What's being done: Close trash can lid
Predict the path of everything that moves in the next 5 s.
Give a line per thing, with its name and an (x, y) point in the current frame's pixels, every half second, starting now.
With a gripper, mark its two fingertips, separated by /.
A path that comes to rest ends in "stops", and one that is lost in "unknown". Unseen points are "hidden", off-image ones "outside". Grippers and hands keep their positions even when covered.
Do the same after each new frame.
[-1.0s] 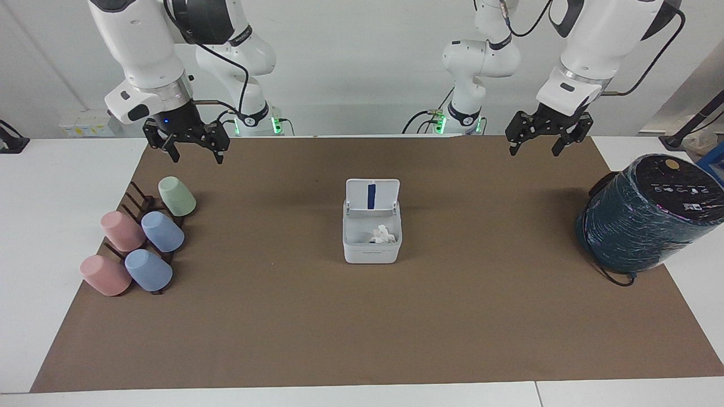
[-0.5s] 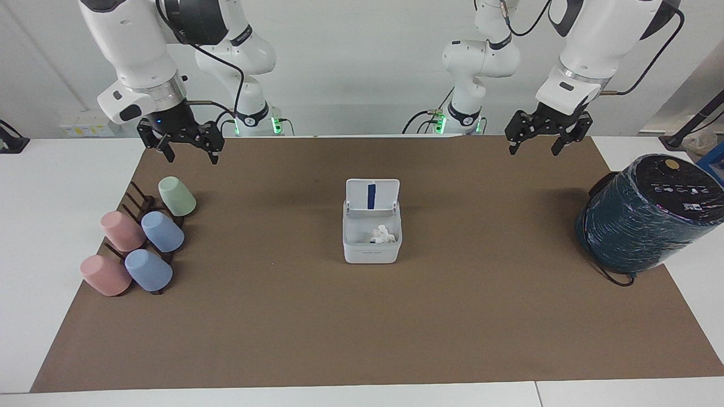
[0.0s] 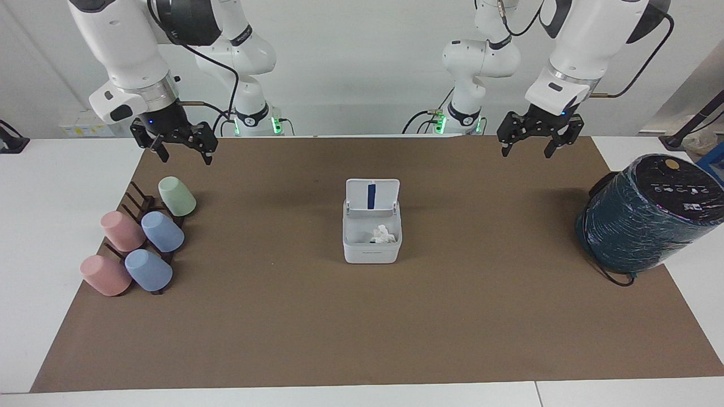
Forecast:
white trash can lid: (372, 194) (372, 194) (372, 194) (372, 195) (372, 197) (372, 210) (372, 219) stops
robot's left gripper: (509, 153)/(549, 153) (444, 150)/(463, 150) (400, 144)/(404, 145) (378, 169)/(379, 169) (375, 198)/(376, 198) (378, 219)/(379, 219) (371, 239)/(372, 240) (371, 240)/(372, 240) (371, 241)/(372, 241) (389, 228)/(390, 228) (487, 191)/(487, 191)

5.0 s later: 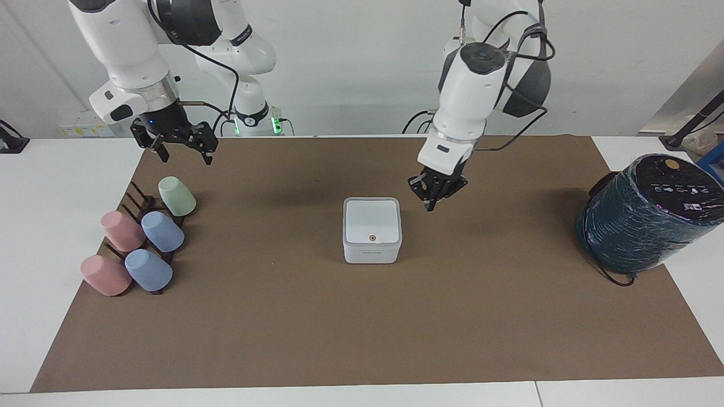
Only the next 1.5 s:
robot's left gripper: (497, 186)/(497, 186) (539, 151)/(561, 150) (534, 148)/(573, 149) (542, 153)/(583, 156)

